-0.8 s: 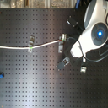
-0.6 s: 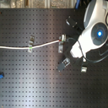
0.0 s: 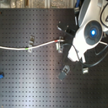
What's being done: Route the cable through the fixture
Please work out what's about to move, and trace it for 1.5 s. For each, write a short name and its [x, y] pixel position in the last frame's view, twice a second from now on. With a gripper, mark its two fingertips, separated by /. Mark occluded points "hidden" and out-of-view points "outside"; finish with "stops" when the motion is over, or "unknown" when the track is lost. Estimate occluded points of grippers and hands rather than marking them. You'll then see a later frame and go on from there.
white cable: [52, 42] [53, 45] [52, 46] [52, 48]
robot gripper: [76, 39]/[75, 41] [79, 41]/[79, 43] [79, 44]/[79, 46] [80, 48]/[79, 50]

